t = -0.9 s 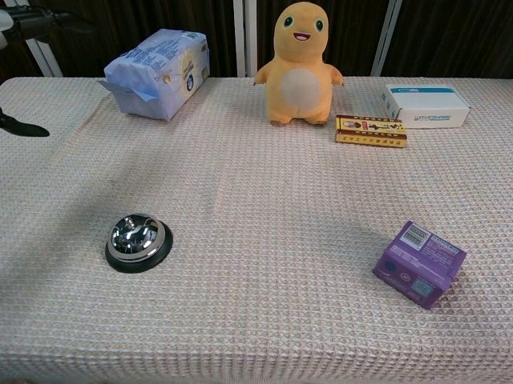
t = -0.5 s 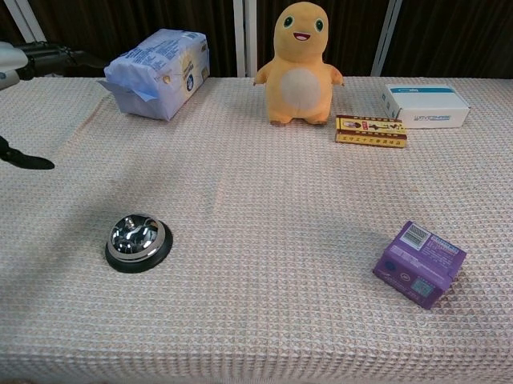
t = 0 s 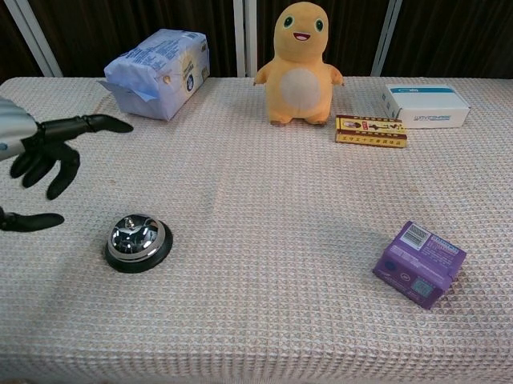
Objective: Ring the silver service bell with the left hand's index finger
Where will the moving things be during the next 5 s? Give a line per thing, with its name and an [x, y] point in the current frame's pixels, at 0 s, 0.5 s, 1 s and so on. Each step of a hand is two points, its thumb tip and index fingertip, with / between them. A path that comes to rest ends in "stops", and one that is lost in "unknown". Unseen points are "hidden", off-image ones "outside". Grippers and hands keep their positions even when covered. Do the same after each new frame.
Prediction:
left robot hand: [63, 219]/[131, 129] [46, 250]/[113, 191] [54, 261]/[122, 207] [59, 268]/[127, 216] [63, 261]/[131, 208] [63, 265]/[131, 215] [61, 270]/[129, 219] [62, 266]/[130, 218] [64, 258]/[130, 210] stops

